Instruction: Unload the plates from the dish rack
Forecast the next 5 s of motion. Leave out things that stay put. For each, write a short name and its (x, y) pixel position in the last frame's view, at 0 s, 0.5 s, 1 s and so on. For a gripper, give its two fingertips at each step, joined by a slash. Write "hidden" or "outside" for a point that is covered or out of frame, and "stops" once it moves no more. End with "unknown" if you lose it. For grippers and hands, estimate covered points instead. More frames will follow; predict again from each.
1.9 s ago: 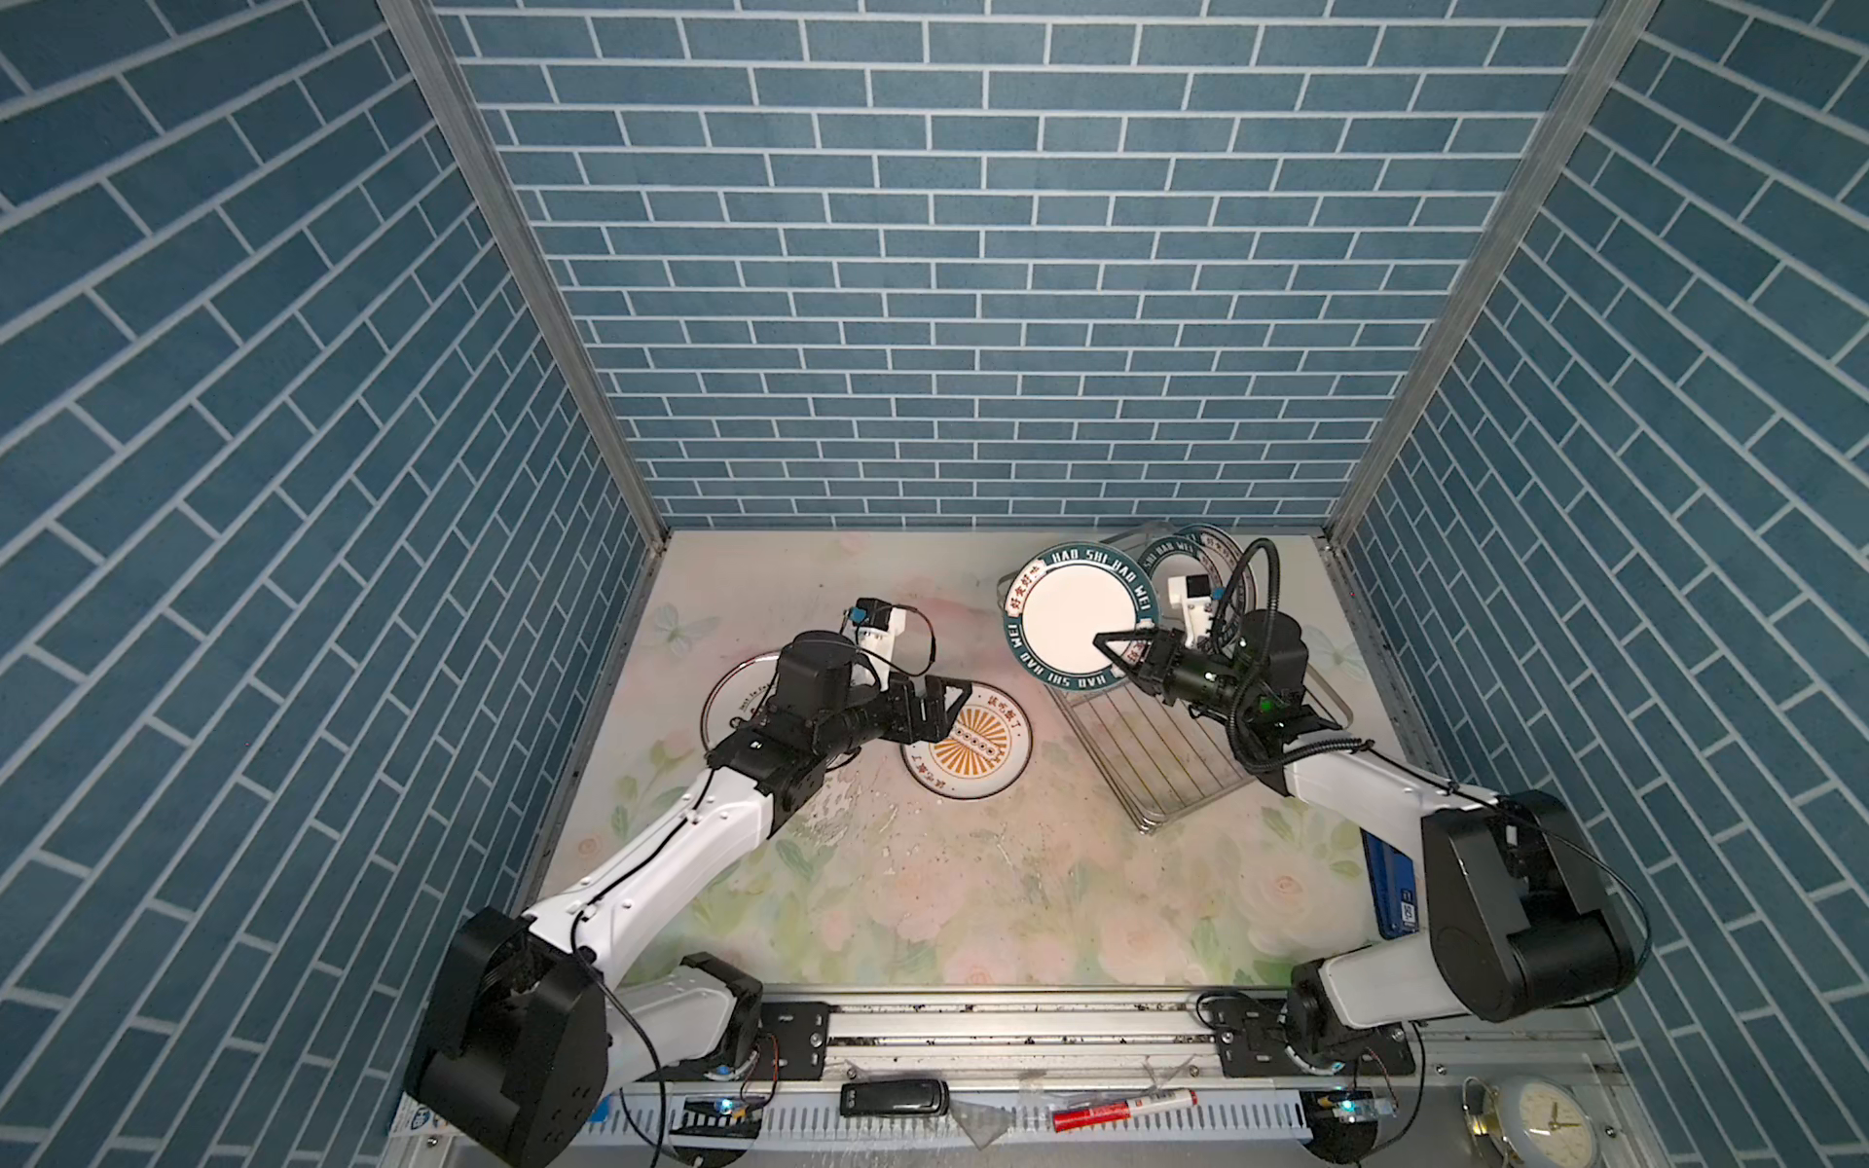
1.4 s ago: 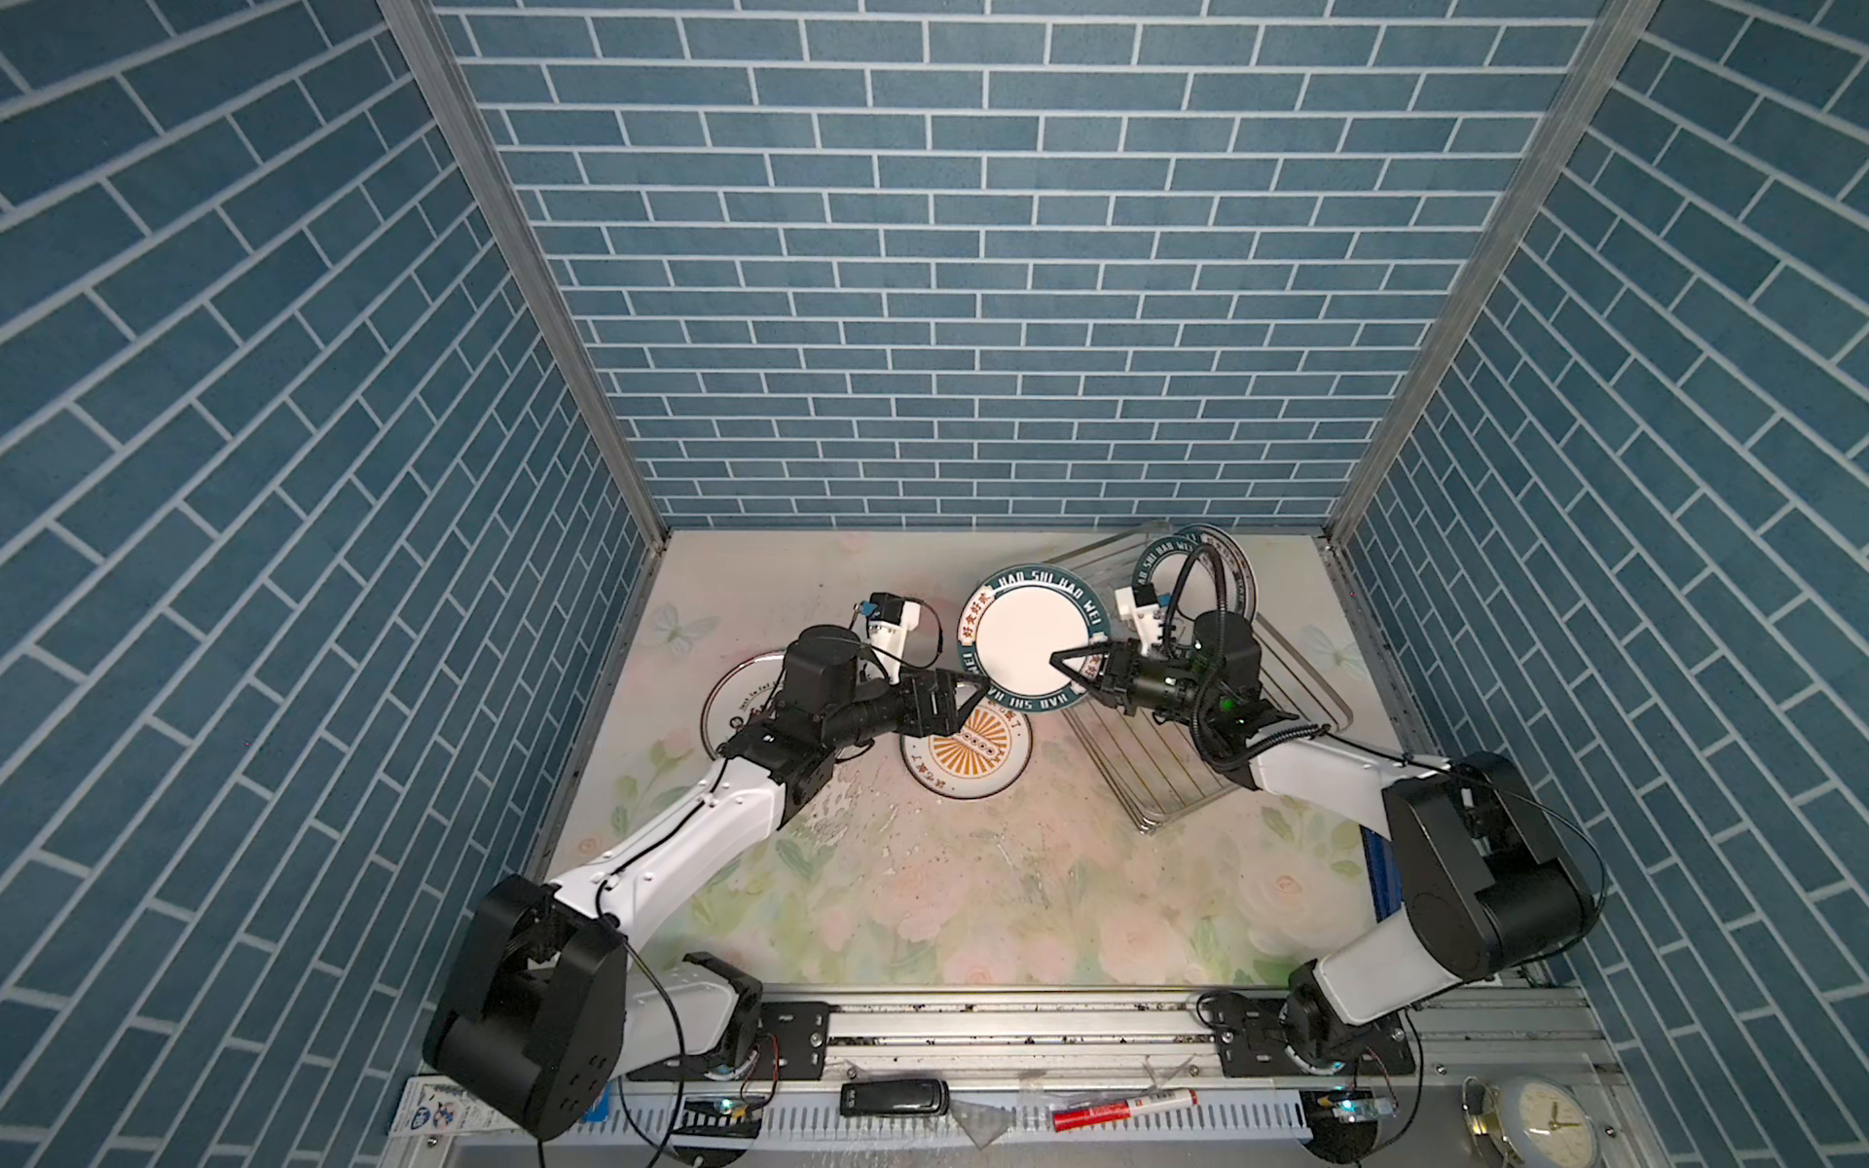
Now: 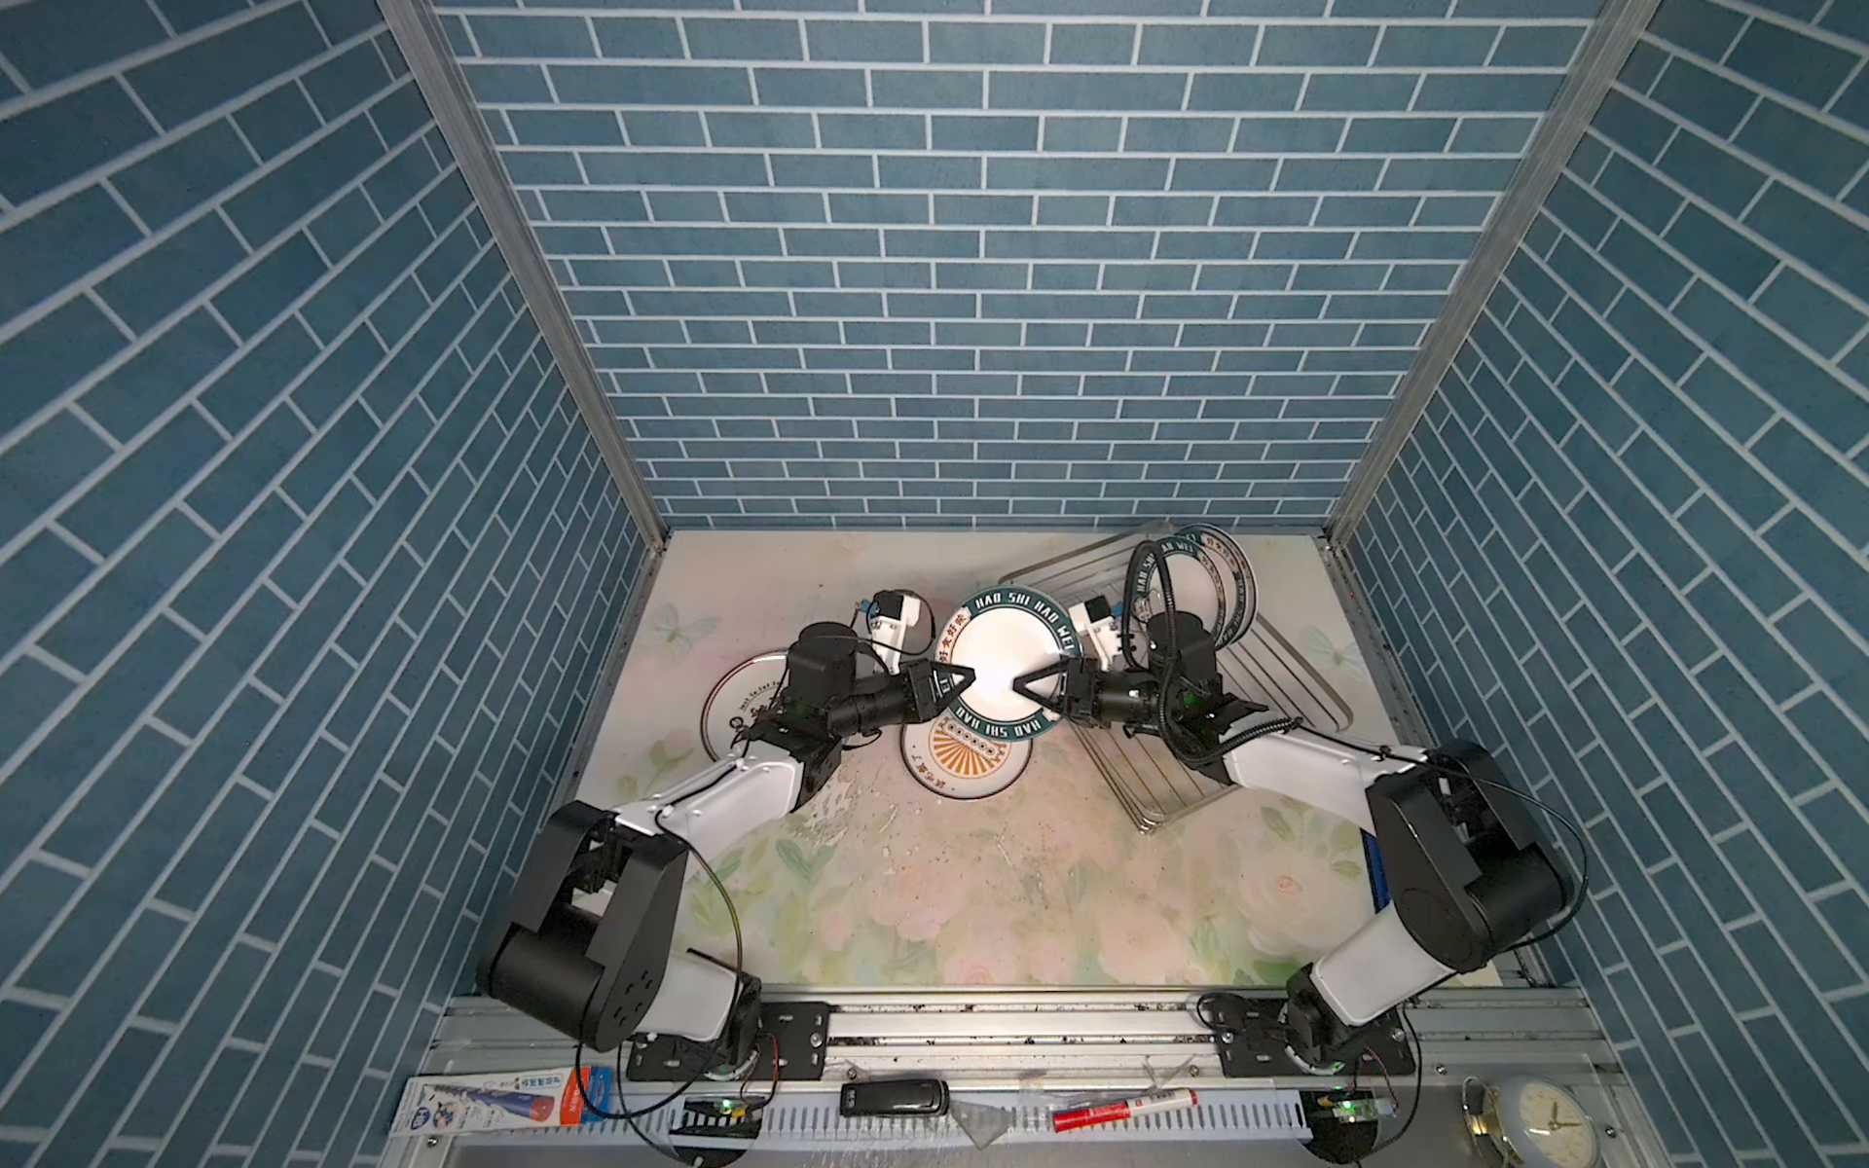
white plate with green lettered rim: (1008, 660) (980, 658) (915, 679) (928, 708) (942, 715) (952, 718) (952, 718) (954, 718) (957, 725) stops
robot's left gripper: (971, 675)/(974, 674) (944, 665)/(947, 665) (875, 692)/(880, 691) (895, 719)/(899, 717) (908, 728)/(912, 726) (918, 730)/(922, 727) (913, 731)/(929, 722) (910, 732)/(931, 721) (906, 745)/(930, 734) stops
robot's right gripper: (1014, 685)/(1025, 692) (1047, 663)/(1076, 663) (1111, 646)/(1178, 643) (1139, 640)/(1213, 640) stops

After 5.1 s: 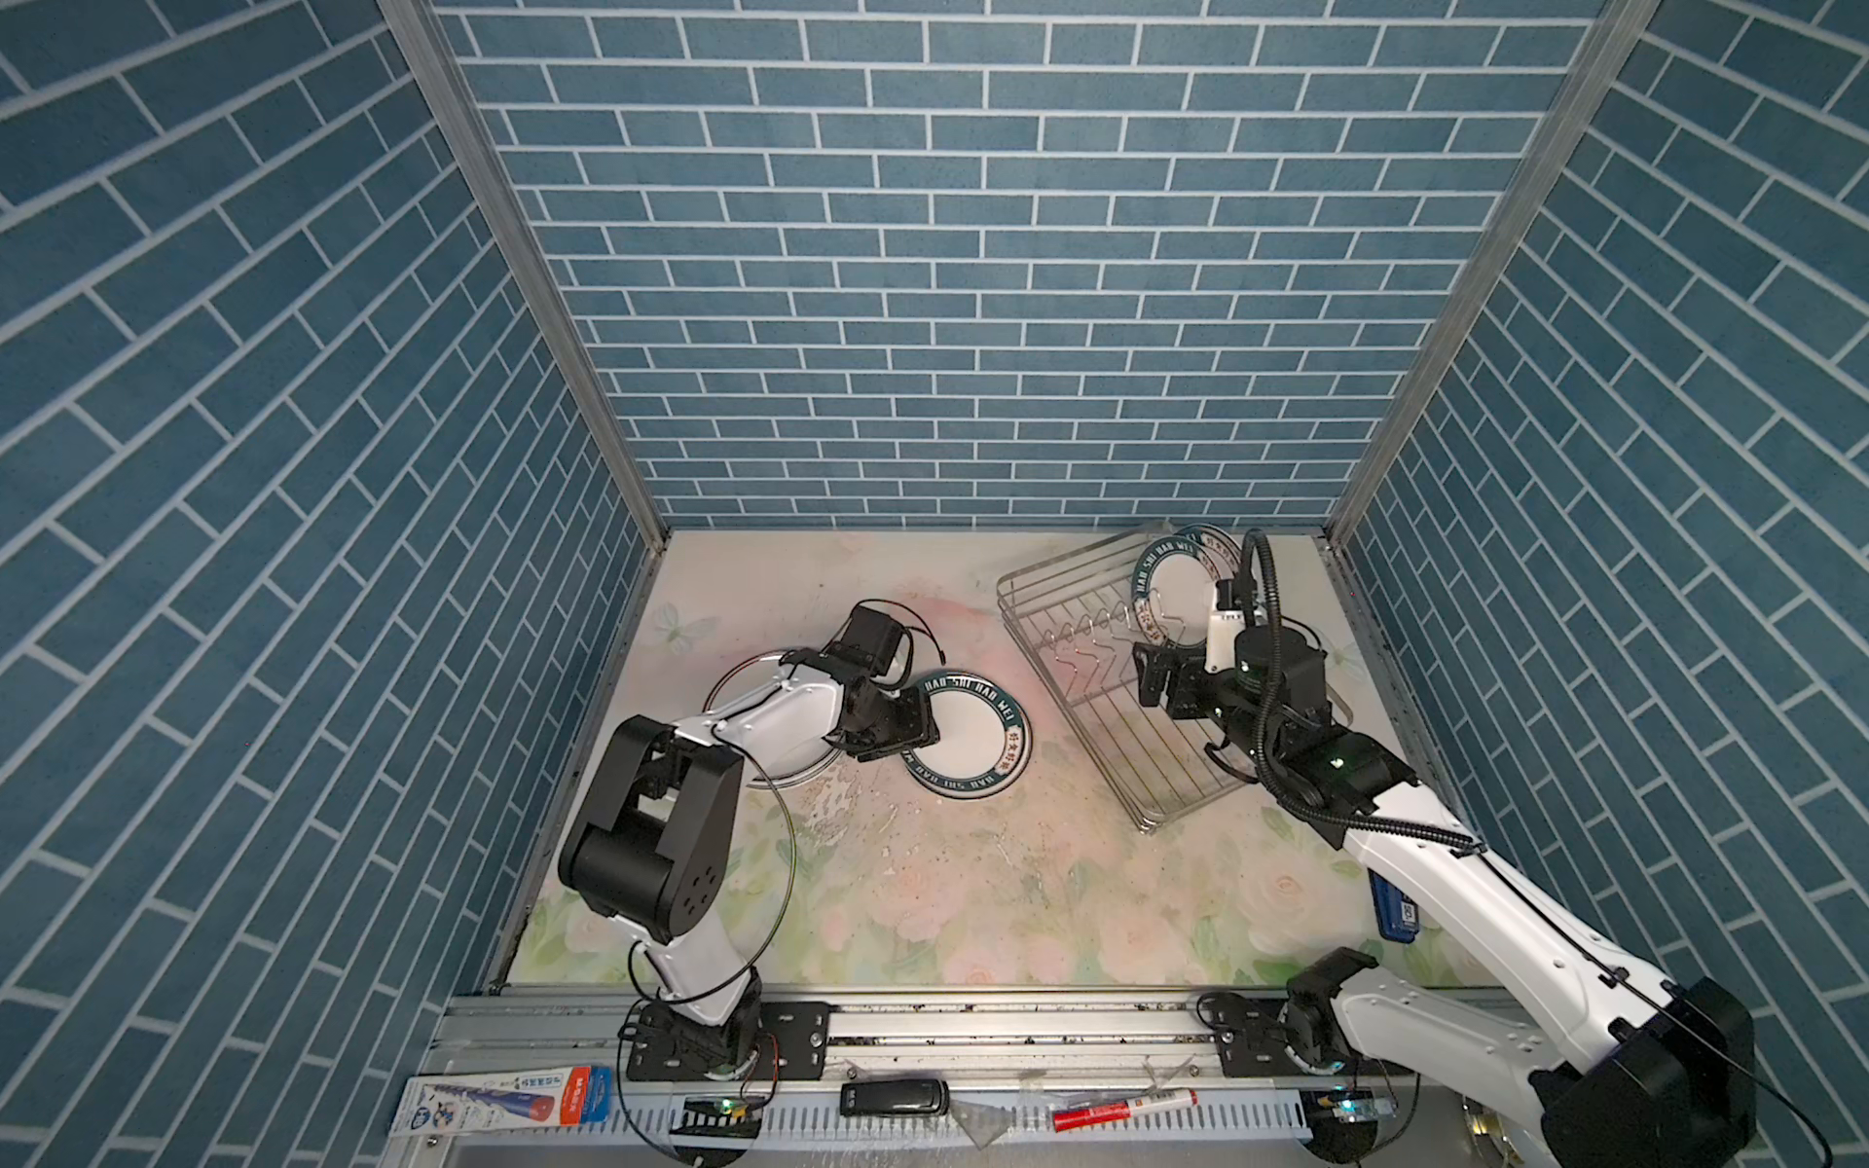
robot's left gripper: (900, 747)/(938, 737) (900, 750)/(938, 740) (898, 749)/(937, 740) (883, 714)/(935, 706) (868, 702)/(935, 695) stops
robot's right gripper: (1135, 648)/(1209, 646) (1135, 648)/(1209, 646) (1136, 649)/(1209, 646) (1183, 655)/(1260, 663) (1174, 610)/(1246, 620) (1172, 593)/(1231, 598) (1184, 592)/(1219, 592) (1189, 593)/(1210, 593) stops

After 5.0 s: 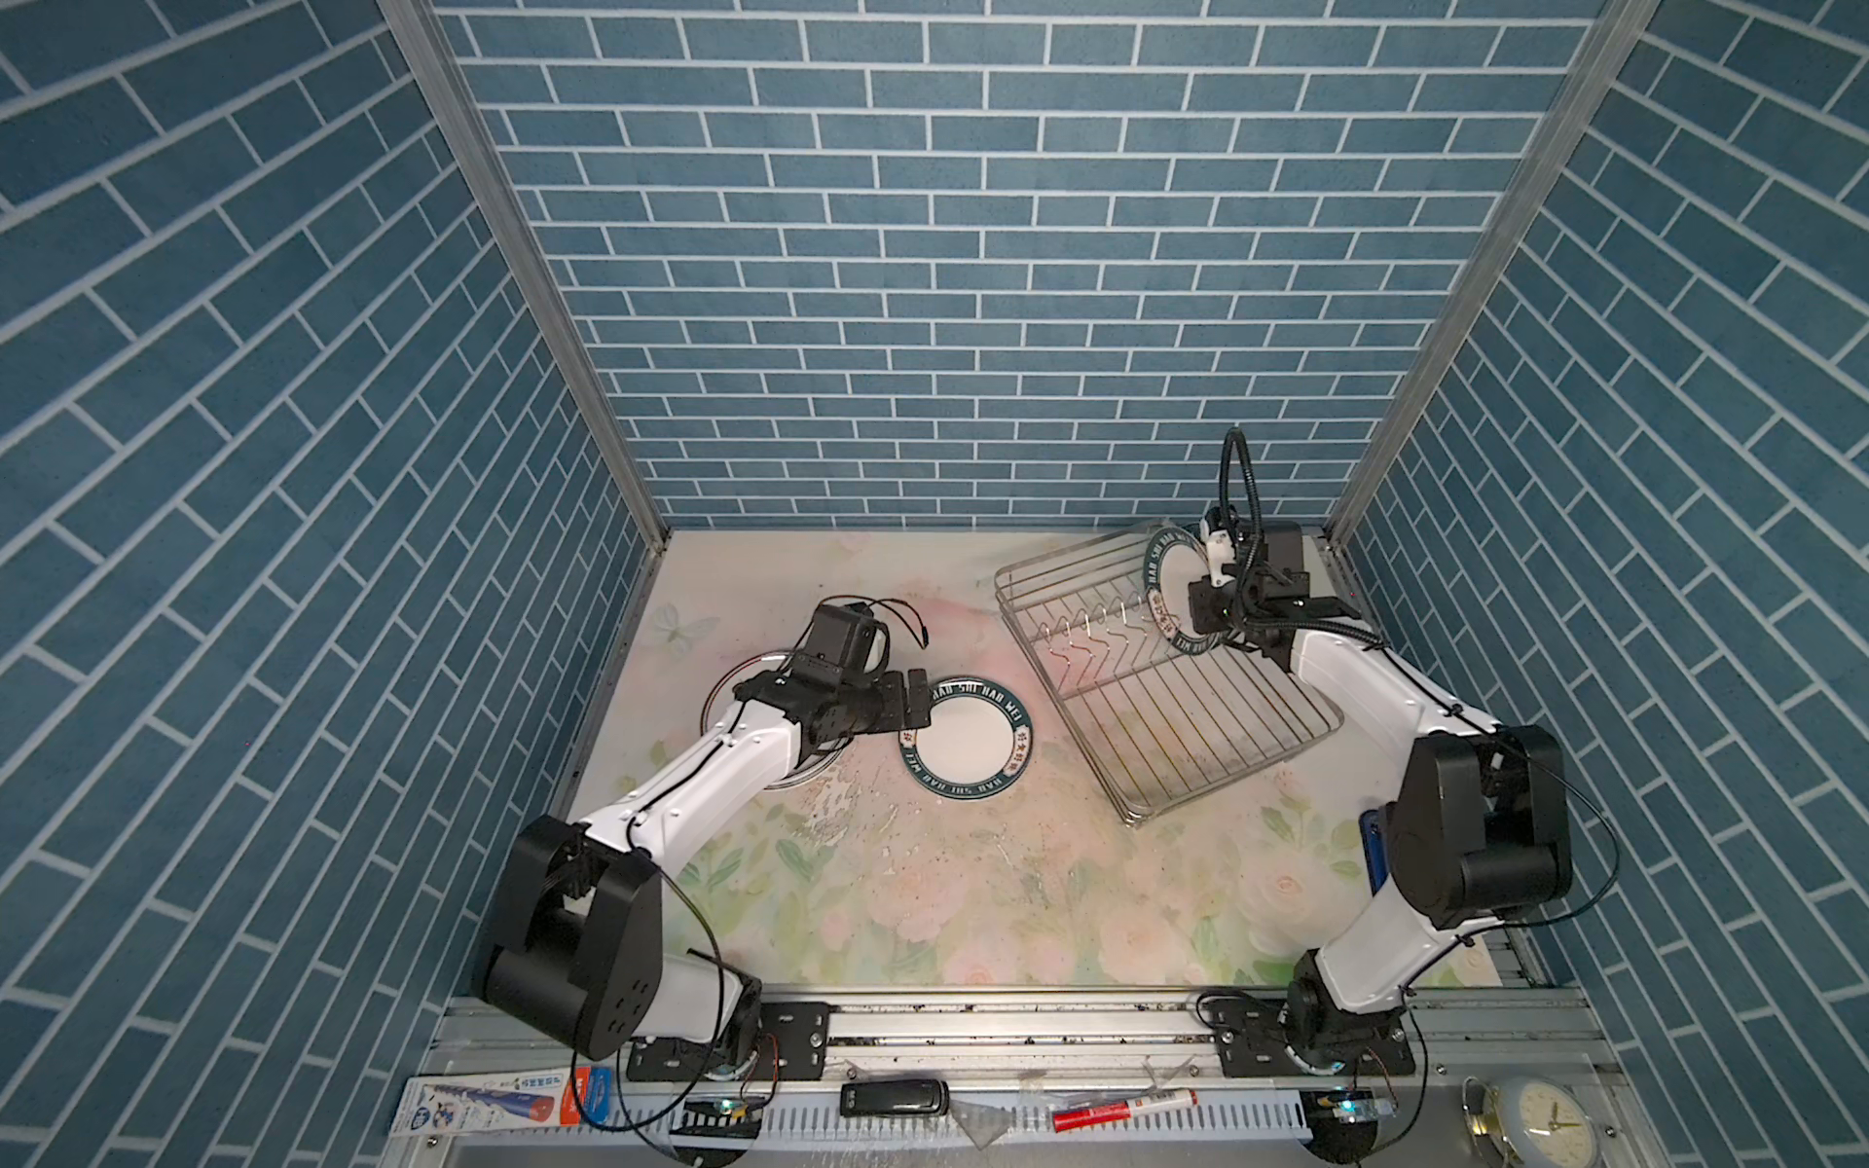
white plate with green lettered rim: (1186, 590) (1213, 558) (1211, 557) (1133, 597) (1060, 637) (1015, 662) (996, 673) stops
robot's left gripper: (864, 708)/(931, 699) (854, 709)/(922, 699) (845, 703)/(915, 693) (865, 699)/(931, 690) (890, 693)/(951, 686) (910, 692)/(966, 686) (929, 686)/(967, 682) (941, 689)/(962, 685) (957, 683)/(966, 681) stops
robot's right gripper: (1199, 590)/(1206, 589) (1231, 570)/(1239, 569) (1240, 577)/(1247, 577) (1155, 608)/(1159, 610) (1085, 648)/(1088, 650) (1034, 672)/(1036, 674) (1015, 680)/(1017, 682) (1013, 677)/(1015, 680) (1010, 679)/(1013, 683) (1010, 686)/(1018, 693) (1031, 679)/(1052, 684)

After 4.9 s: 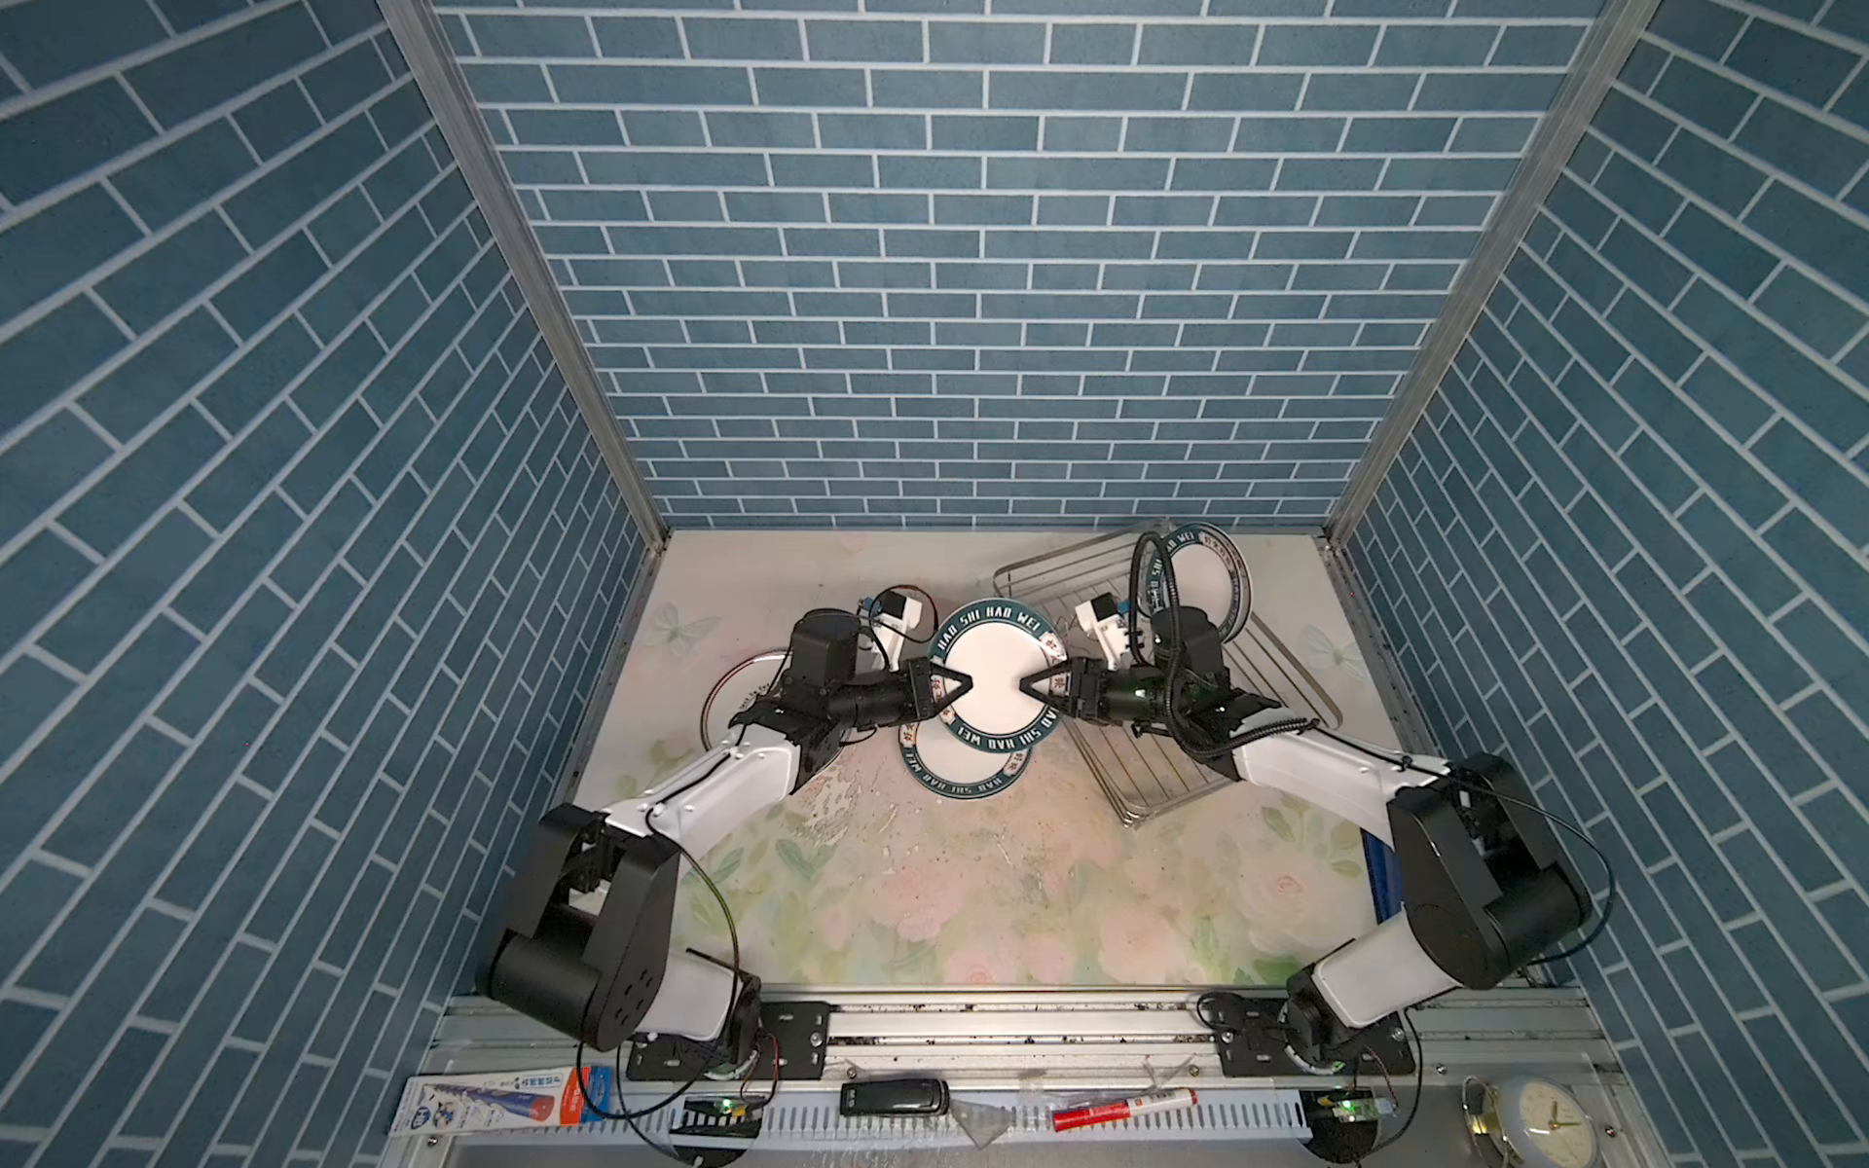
white plate with green lettered rim: (999, 675) (946, 684) (912, 700) (914, 712) (923, 715) (932, 715) (941, 718) (951, 723) stops
robot's left gripper: (965, 682)/(969, 681) (919, 692)/(924, 690) (878, 711)/(884, 709) (881, 721)/(887, 719) (896, 719)/(901, 717) (901, 722)/(909, 719) (900, 733)/(914, 727) (896, 744)/(916, 735) (898, 743)/(923, 733) (891, 746)/(930, 735) (869, 716)/(933, 702)
robot's right gripper: (1023, 683)/(1040, 690) (1082, 655)/(1140, 651) (1158, 641)/(1235, 647) (1161, 641)/(1239, 646) (1155, 641)/(1233, 646) (1153, 642)/(1230, 646) (1151, 643)/(1227, 647) (1148, 644)/(1223, 647) (1146, 644)/(1221, 647) (1144, 644)/(1219, 646) (1160, 645)/(1237, 649)

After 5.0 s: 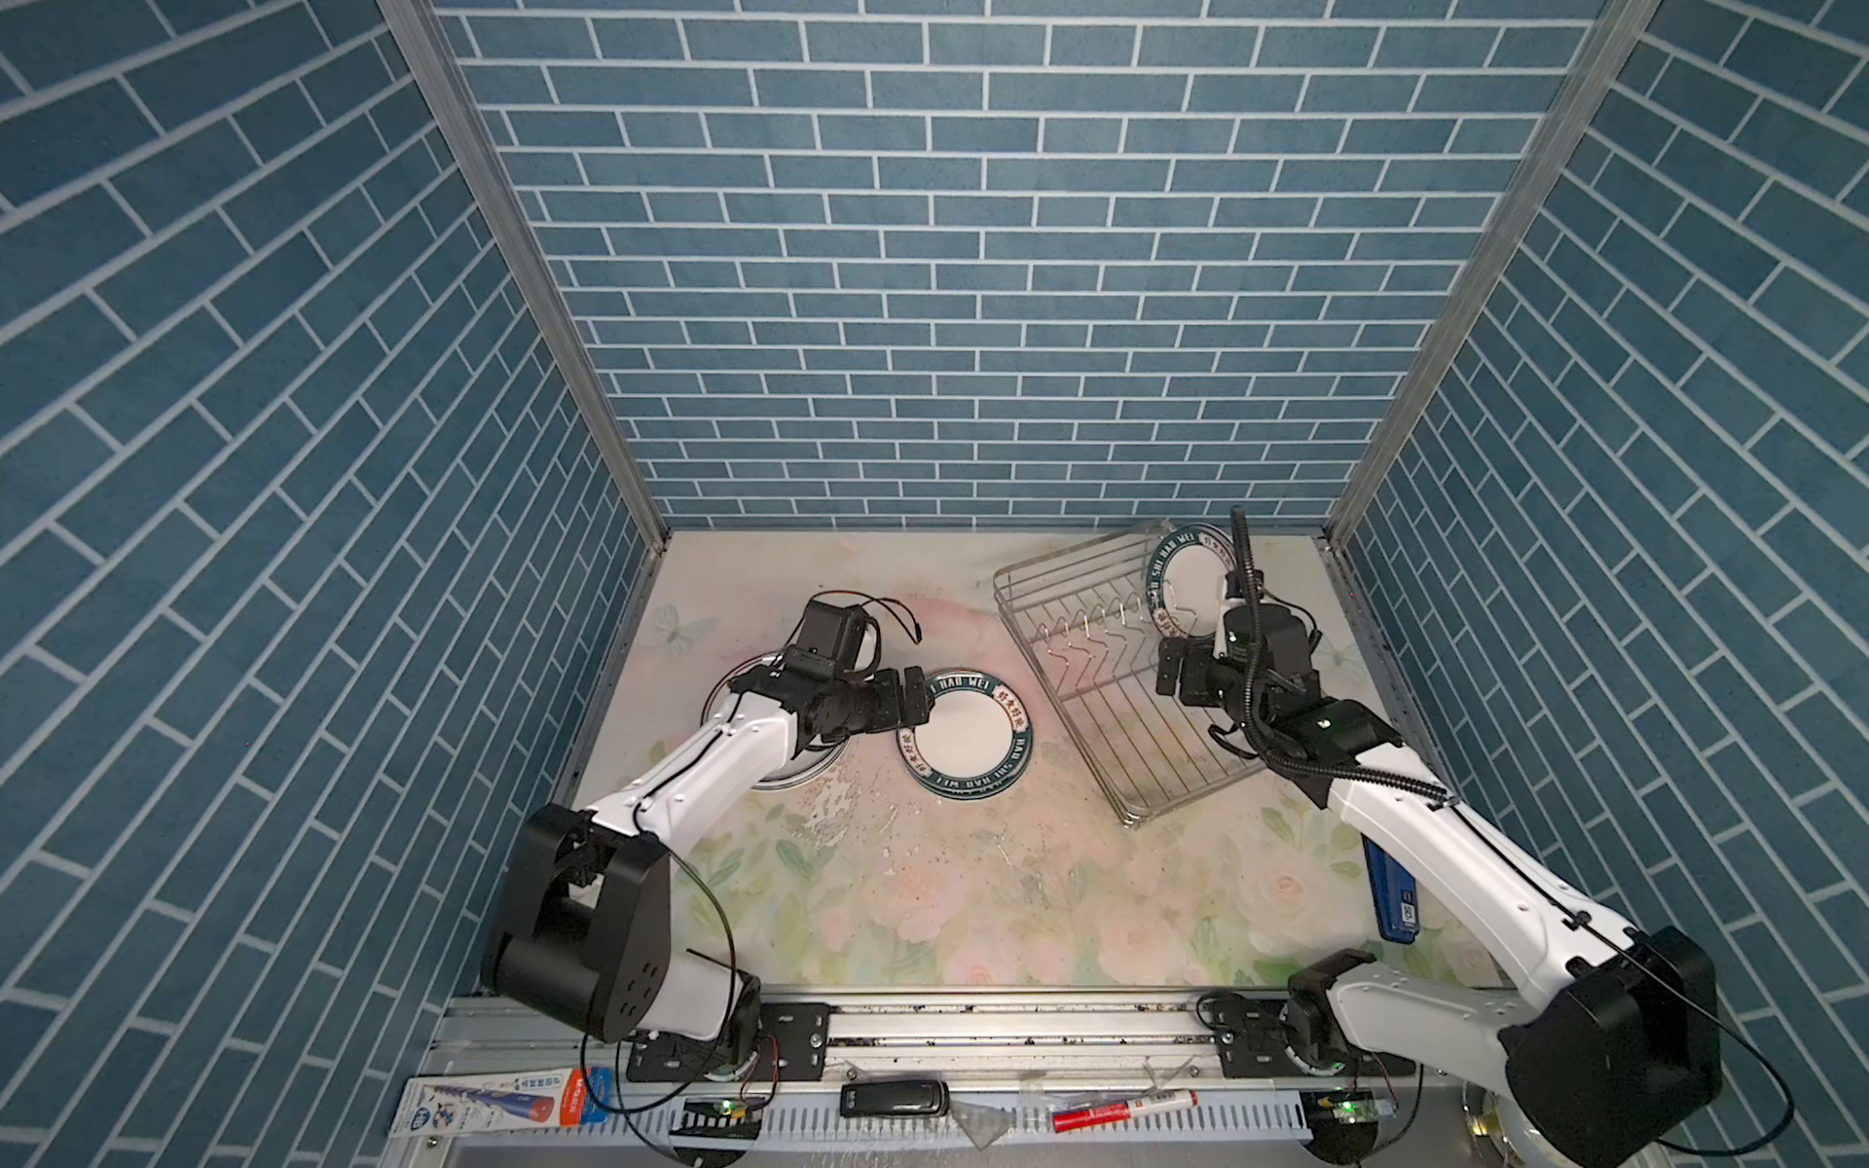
white plate with green lettered rim: (1197, 587) (1197, 587) (1197, 587) (1197, 587) (1197, 587) (1197, 587) (1188, 587) (1188, 587) (1194, 583) (1213, 555) (1209, 539)
robot's right gripper: (1164, 645)/(1241, 649) (1182, 595)/(1247, 605) (1187, 592)/(1246, 601) (1195, 601)/(1248, 609) (1193, 596)/(1236, 603) (1203, 592)/(1229, 595) (1201, 600)/(1214, 601) (1206, 599)/(1211, 599) (1213, 596)/(1218, 595) (1229, 573)/(1234, 572) (1240, 561)/(1245, 561)

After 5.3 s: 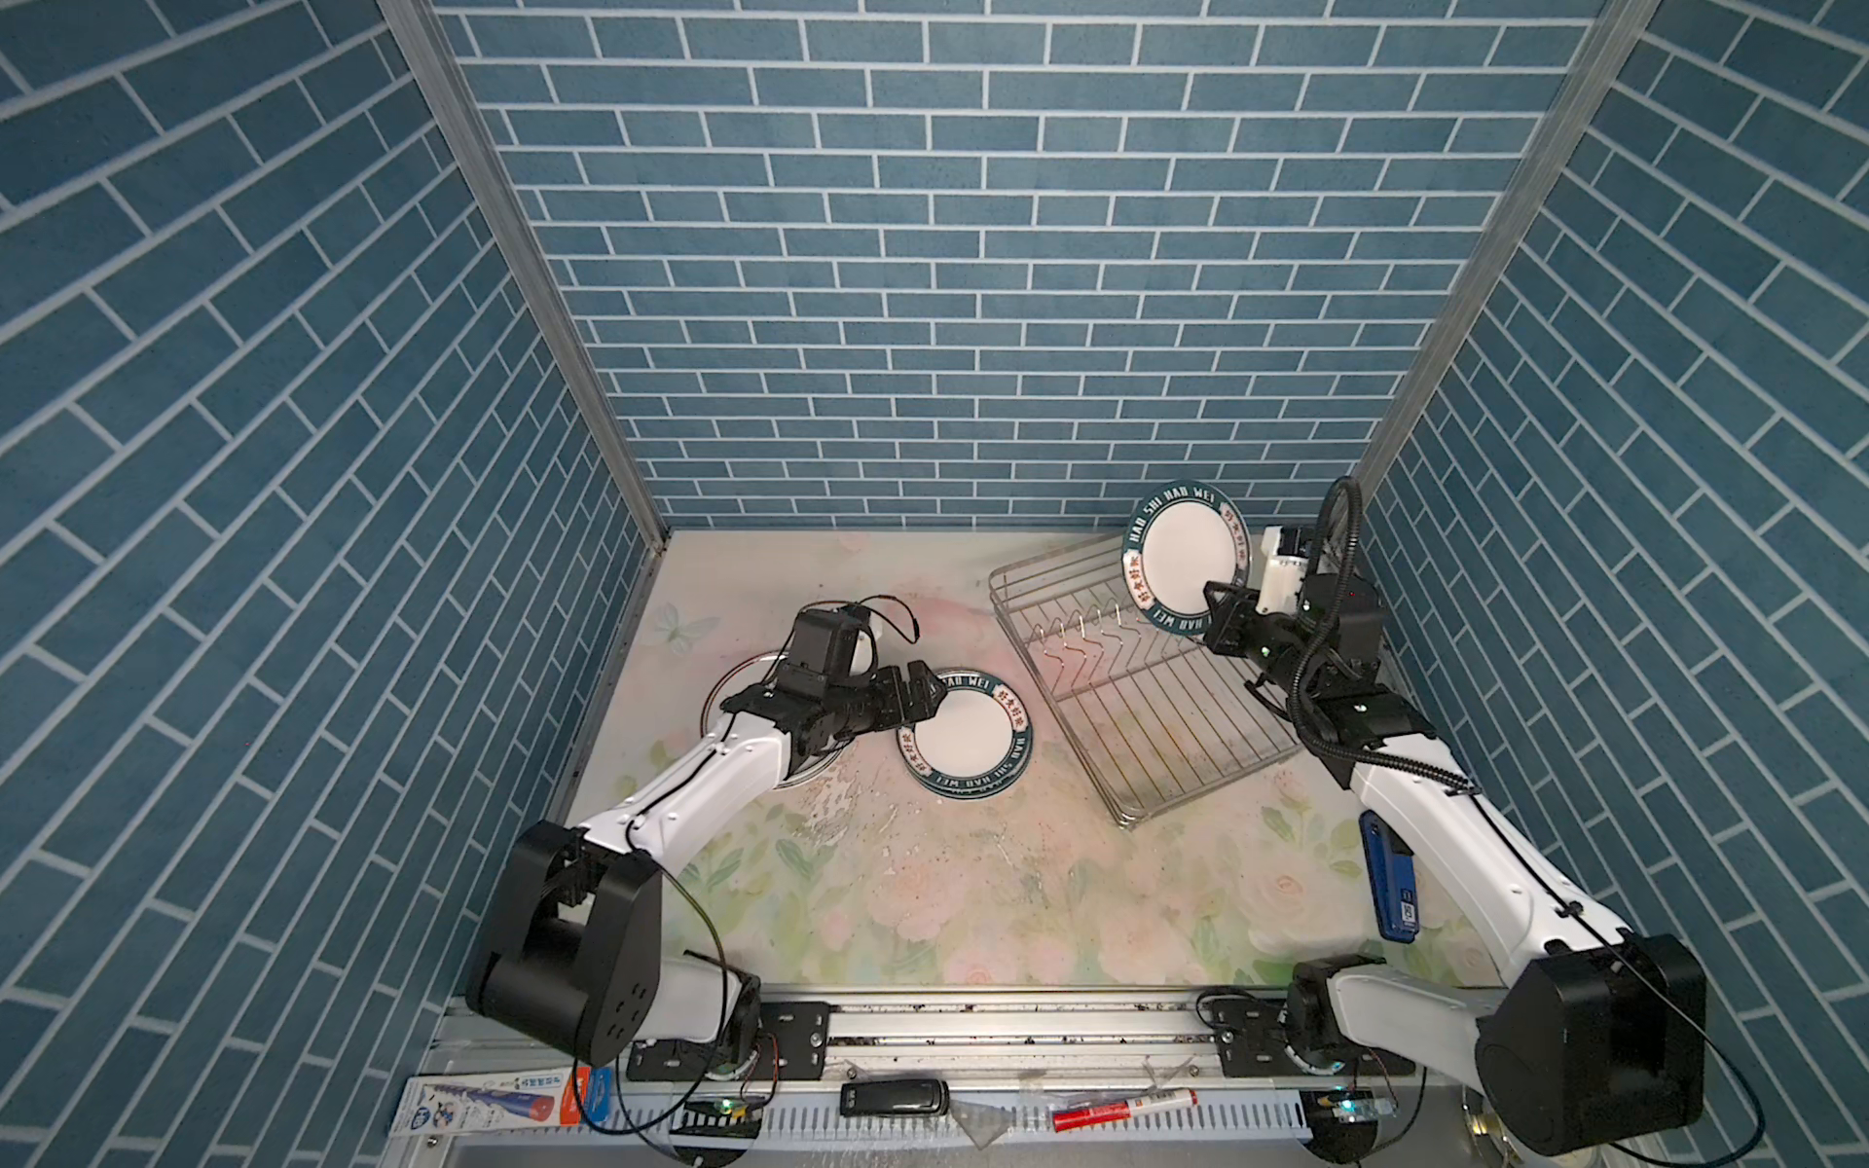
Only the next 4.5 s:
white plate with green lettered rim: (1186, 558) (1098, 615) (1038, 630) (1007, 650) (993, 657) (987, 657) (989, 658) (994, 669) (930, 666) (901, 698)
robot's left gripper: (886, 706)/(945, 689) (901, 696)/(955, 684) (913, 690)/(963, 679) (925, 687)/(964, 679) (944, 684)/(965, 679) (949, 680)/(959, 676) (957, 672)/(960, 671) (957, 683)/(959, 682) (894, 684)/(898, 683) (869, 712)/(873, 710)
robot's right gripper: (1205, 587)/(1210, 588) (1121, 643)/(1124, 645) (1064, 650)/(1066, 652) (1034, 672)/(1036, 674) (1018, 677)/(1020, 679) (1016, 678)/(1017, 679) (1014, 677)/(1020, 682) (1029, 676)/(1060, 684) (1111, 643)/(1177, 646) (1156, 642)/(1234, 649)

